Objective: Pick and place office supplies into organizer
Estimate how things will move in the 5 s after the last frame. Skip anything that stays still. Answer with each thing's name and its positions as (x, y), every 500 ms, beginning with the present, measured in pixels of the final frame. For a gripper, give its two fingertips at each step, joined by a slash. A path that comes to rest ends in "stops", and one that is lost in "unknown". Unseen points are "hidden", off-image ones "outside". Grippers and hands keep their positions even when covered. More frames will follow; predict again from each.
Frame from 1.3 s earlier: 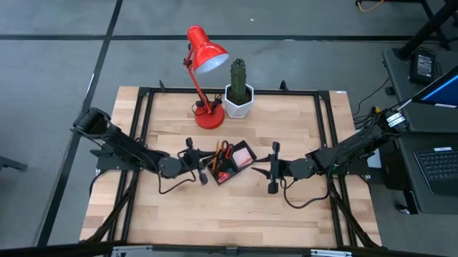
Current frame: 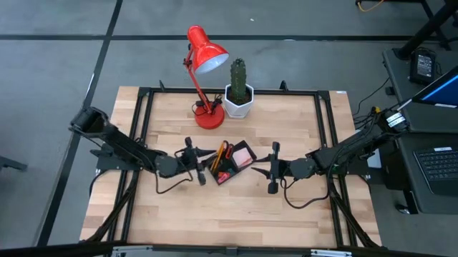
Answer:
robot's left gripper: (217, 151)/(218, 155) (207, 147)/(207, 147) (195, 134)/(195, 134) (183, 122)/(183, 122) stops
robot's right gripper: (251, 168)/(252, 162) (257, 160)/(257, 158) (277, 146)/(277, 146) (288, 140)/(288, 140) (295, 140)/(295, 140) (293, 143)/(293, 143) (291, 145)/(291, 145) (289, 153)/(289, 153) (289, 153)/(289, 152) (288, 145)/(288, 144) (288, 145)/(288, 143)

